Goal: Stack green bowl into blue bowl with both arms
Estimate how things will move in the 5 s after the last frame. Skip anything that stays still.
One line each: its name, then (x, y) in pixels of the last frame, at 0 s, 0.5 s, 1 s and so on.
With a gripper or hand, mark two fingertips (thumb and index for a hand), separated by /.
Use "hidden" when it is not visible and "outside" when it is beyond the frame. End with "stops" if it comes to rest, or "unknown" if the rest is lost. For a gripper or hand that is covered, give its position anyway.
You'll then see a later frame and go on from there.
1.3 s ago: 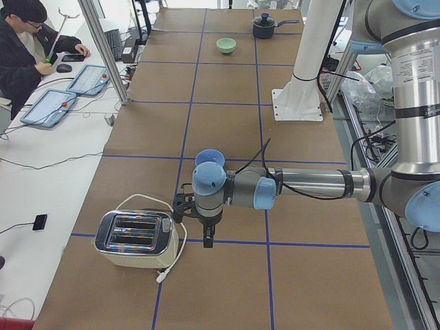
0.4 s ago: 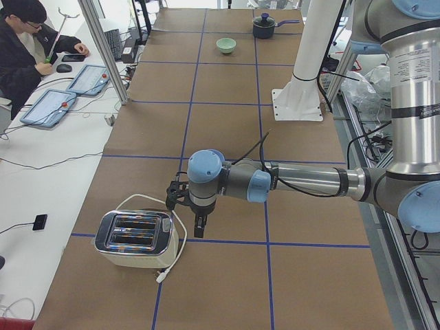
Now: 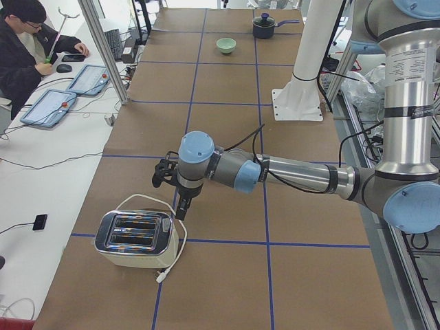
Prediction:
blue bowl: (210, 162) (210, 162) (210, 162) (210, 161) (209, 156) (209, 152) (209, 138) (212, 110) (214, 95) stops
robot's left gripper: (181, 217)/(189, 194) (167, 189)/(181, 171) (183, 171)/(194, 154) (194, 178)/(200, 163) (201, 177)/(206, 166) (203, 159)/(203, 158) (203, 117)/(203, 117) (210, 102)/(210, 101) (211, 103)/(211, 103) (212, 105)/(213, 102) (206, 106)/(211, 95)
robot's right gripper: (224, 9)/(223, 2) (217, 9)/(215, 3) (213, 18)/(211, 12) (212, 22)/(210, 15) stops

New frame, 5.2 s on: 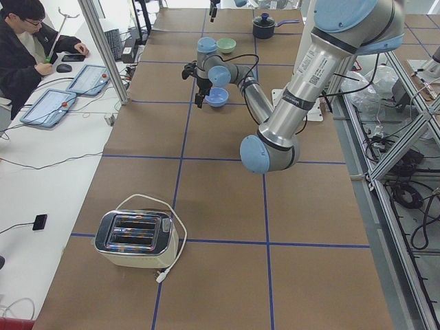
green bowl: (226, 45) (226, 45) (226, 45) (226, 45) (226, 45) (226, 46) (224, 47) (223, 48) (213, 54) (205, 61) (209, 73)
reacher tool with green handle: (58, 36) (58, 37) (57, 38) (57, 38) (57, 38) (55, 39) (53, 41) stops
hand on the left: (49, 64)/(53, 68) (47, 65)/(50, 69) (44, 65)/(48, 70) (43, 67)/(48, 71) (43, 68)/(47, 72) (41, 66)/(46, 70) (39, 60)/(43, 65) (36, 54)/(41, 60) (38, 56)/(43, 62) (39, 56)/(44, 63) (35, 45)/(41, 51)
robot's left gripper: (199, 108)/(207, 97) (171, 135)/(186, 124) (158, 195)/(177, 178) (171, 243)/(187, 219) (178, 254)/(193, 228) (180, 255)/(194, 230) (183, 259)/(196, 233) (188, 259)/(195, 232) (188, 254)/(193, 226) (185, 247)/(189, 220) (186, 248)/(189, 221)
robot's right gripper: (211, 23)/(210, 16) (212, 24)/(211, 18) (213, 28)/(212, 22) (215, 33)/(214, 27) (222, 40)/(220, 34) (224, 42)/(222, 38) (223, 41)/(223, 41) (217, 43)/(217, 43) (202, 47)/(202, 47) (206, 56)/(206, 56) (216, 77)/(216, 77)

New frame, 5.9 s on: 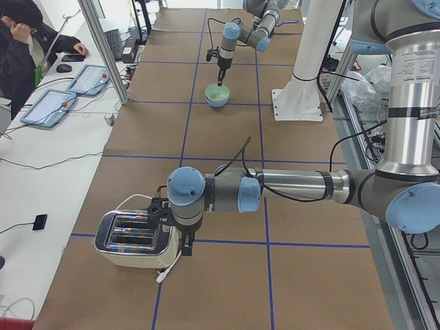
hand on the left: (27, 27)/(36, 30) (27, 26)/(35, 30) (27, 26)/(35, 30) (25, 25)/(33, 29) (22, 24)/(28, 27) (26, 38)/(31, 41) (33, 58)/(37, 61) (40, 78)/(43, 82) (41, 75)/(44, 78) (42, 73)/(45, 76) (43, 72)/(46, 75)
robot's left gripper: (188, 249)/(191, 222) (188, 249)/(191, 222) (188, 249)/(191, 221) (188, 249)/(191, 221) (188, 249)/(192, 222) (189, 248)/(192, 221) (189, 236)/(191, 210) (193, 237)/(195, 211) (194, 238)/(196, 213) (196, 240)/(197, 214) (199, 242)/(200, 216)
robot's right gripper: (218, 87)/(218, 86) (218, 88)/(219, 87) (218, 88)/(219, 87) (218, 88)/(218, 87) (216, 88)/(218, 84) (203, 73)/(206, 65) (194, 44)/(194, 37) (206, 18)/(206, 11) (223, 5)/outside (225, 3)/outside (226, 3)/outside

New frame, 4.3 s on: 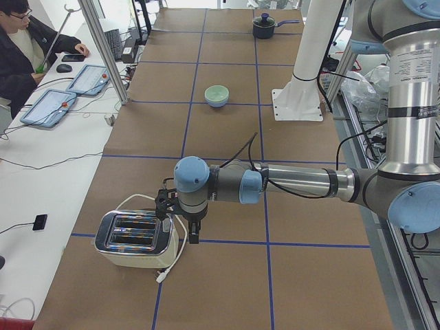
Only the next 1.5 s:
robot's left gripper: (195, 239)/(197, 213) (198, 241)/(199, 215) (201, 243)/(202, 217) (204, 245)/(204, 219)

